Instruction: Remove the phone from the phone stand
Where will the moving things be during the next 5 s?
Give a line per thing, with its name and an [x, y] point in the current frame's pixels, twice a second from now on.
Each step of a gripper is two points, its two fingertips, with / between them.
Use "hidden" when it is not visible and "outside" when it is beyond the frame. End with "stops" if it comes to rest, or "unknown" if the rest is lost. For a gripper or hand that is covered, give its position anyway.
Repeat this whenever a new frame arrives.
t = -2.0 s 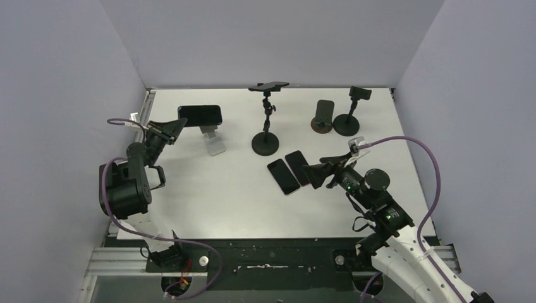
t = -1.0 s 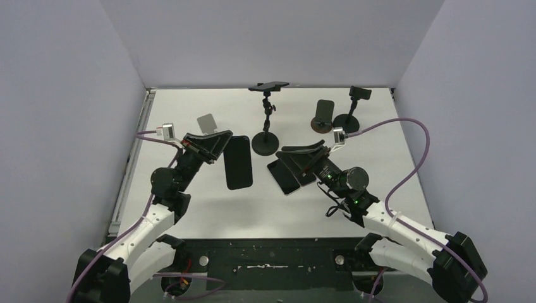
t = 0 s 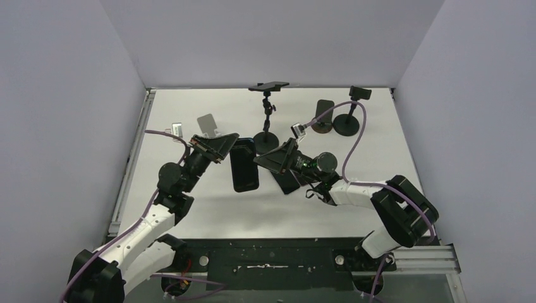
black phone with blue edge: [244, 165] [249, 167] [255, 165] [271, 144] [265, 143] [264, 145] [263, 150] [263, 164] [262, 200] [265, 201] [266, 196]
robot's left gripper: [236, 133]/[237, 133] [242, 135]/[242, 135] [236, 135]/[238, 136] [251, 159]/[253, 167] [261, 162]/[266, 172] [258, 156]/[260, 161] [254, 161]/[255, 162] [263, 175]/[264, 178] [253, 202]/[253, 206] [257, 199]/[257, 203] [255, 186]/[256, 211]
robot's right gripper: [254, 159]/[253, 160] [246, 161]/[244, 162] [252, 160]/[251, 160] [270, 137]/[270, 136] [264, 136]/[264, 136] [262, 138]/[262, 137] [267, 146]/[269, 141] [302, 159]/[320, 140] [287, 193]/[295, 166] [277, 212]/[279, 193] [275, 204]/[275, 201]

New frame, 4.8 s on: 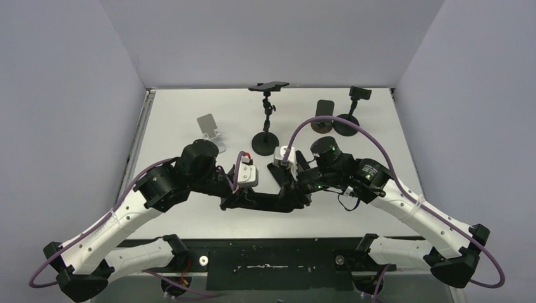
black phone with blue edge: [266, 202] [266, 184] [259, 183] [254, 181] [254, 180] [261, 185] [262, 187] [262, 187] [262, 187] [263, 183] [265, 182]
robot's left gripper: [258, 200]/[258, 204] [206, 158]/[228, 183] [194, 158]/[220, 167] [195, 160]/[220, 168] [200, 161]/[225, 170] [204, 162]/[229, 172] [206, 162]/[230, 172] [207, 162]/[231, 172] [192, 161]/[217, 167] [195, 163]/[222, 168] [196, 159]/[223, 159]
robot's right gripper: [276, 205]/[276, 200] [272, 192]/[274, 189] [261, 186]/[264, 186] [255, 185]/[258, 185] [255, 184]/[258, 184] [261, 192]/[268, 193] [262, 193]/[273, 194] [263, 194]/[275, 194] [240, 203]/[251, 200] [250, 196]/[261, 193] [263, 170]/[278, 164]

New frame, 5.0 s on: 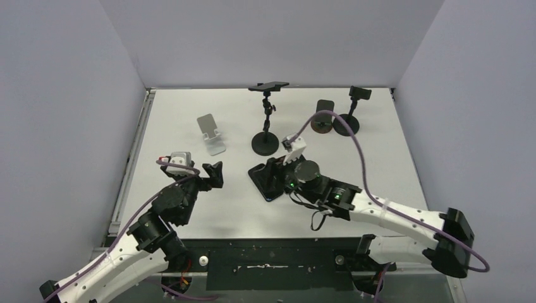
tall black round-base phone stand: [266, 120] [266, 120] [266, 120] [266, 120] [266, 120] [266, 120] [267, 120] [262, 122] [252, 144] [242, 167] [238, 186]
slim black phone: [269, 85] [269, 85] [269, 85] [269, 85] [269, 85] [266, 84] [254, 90] [251, 89] [240, 113] [228, 139] [217, 161]
robot's left gripper: [194, 161]/[221, 161] [216, 137]/[237, 134] [249, 119]/[268, 125] [258, 117]/[272, 123] [264, 115]/[274, 119] [270, 114]/[273, 115] [270, 112]/[272, 113] [269, 114]/[271, 116] [251, 121]/[253, 123] [245, 161]/[248, 162] [241, 171]/[244, 172]
robot's right gripper: [255, 173]/[269, 167] [293, 179]/[309, 174] [300, 178]/[316, 174] [305, 174]/[322, 170] [308, 174]/[325, 170] [310, 172]/[327, 169] [310, 172]/[328, 169] [311, 171]/[328, 168] [304, 171]/[321, 167] [293, 172]/[310, 167] [294, 172]/[310, 167]

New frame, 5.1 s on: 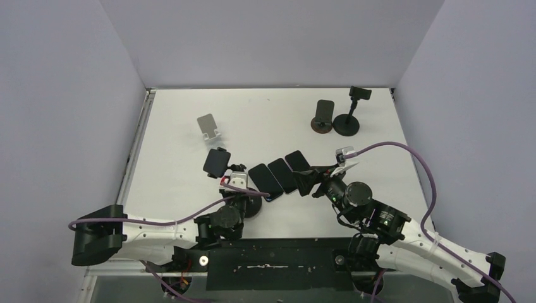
robot's left gripper: [240, 173]/[243, 173] [243, 178]/[246, 178] [242, 180]/[256, 182] [240, 185]/[267, 191] [244, 186]/[271, 203] [227, 155]/[258, 174] [210, 100]/[242, 107] [197, 106]/[220, 103] [187, 114]/[211, 108] [181, 117]/[206, 110] [178, 119]/[204, 113]
robot's right gripper: [293, 172]/[310, 167] [294, 172]/[310, 167] [294, 173]/[311, 168] [294, 173]/[311, 168] [296, 173]/[312, 168] [289, 176]/[305, 170] [274, 183]/[289, 175] [258, 184]/[269, 175] [234, 166]/[245, 162] [224, 172]/[239, 173] [217, 172]/[229, 173]

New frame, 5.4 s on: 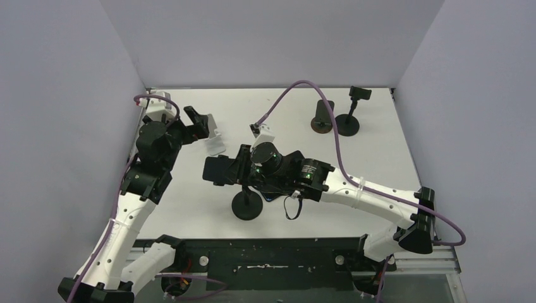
tall black round-base phone stand: [240, 190] [241, 190] [244, 191] [246, 192] [247, 193] [247, 191] [248, 190] [249, 193] [251, 200] stops
slim black phone: [219, 170] [224, 172] [229, 176] [235, 179] [237, 180] [236, 176] [237, 174] [236, 181] [238, 193] [240, 195] [242, 196]
robot's left gripper: [179, 121]/[206, 116] [181, 123]/[208, 120] [188, 130]/[215, 132] [209, 151]/[231, 169] [216, 156]/[232, 174] [227, 164]/[229, 166] [229, 162]/[230, 163] [229, 158]/[230, 159] [212, 155]/[228, 170] [235, 176]/[241, 199] [249, 184]/[251, 197]
robot's right gripper: [225, 173]/[229, 173] [233, 171]/[236, 171] [236, 176]/[239, 174] [244, 179]/[247, 176] [245, 179]/[247, 176] [245, 176]/[247, 173] [248, 175]/[249, 172] [246, 188]/[248, 184] [247, 195]/[248, 191] [251, 194]/[252, 190] [252, 195]/[253, 192]

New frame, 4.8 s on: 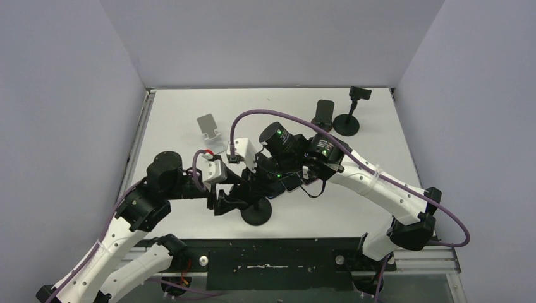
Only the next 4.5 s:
tall black round-base phone stand: [252, 203] [255, 204] [254, 198] [253, 192] [251, 187] stops
slim black phone: [240, 195] [245, 198] [242, 188] [238, 179] [235, 172] [234, 166] [234, 164] [235, 164] [238, 165] [241, 166]
robot's left gripper: [245, 182]/[248, 202] [251, 192]/[251, 194] [246, 186]/[247, 188] [232, 171]/[234, 173] [228, 163]/[230, 164] [229, 162]/[230, 162] [229, 162]/[230, 162] [230, 163]/[231, 163] [220, 158]/[233, 165] [232, 171]/[241, 179]
robot's right gripper: [251, 194]/[252, 191] [254, 196]/[255, 192] [253, 195]/[263, 166] [257, 180]/[278, 161] [239, 186]/[259, 168] [228, 186]/[247, 167] [227, 190]/[244, 172] [225, 192]/[241, 176] [229, 192]/[242, 178] [234, 195]/[247, 181]

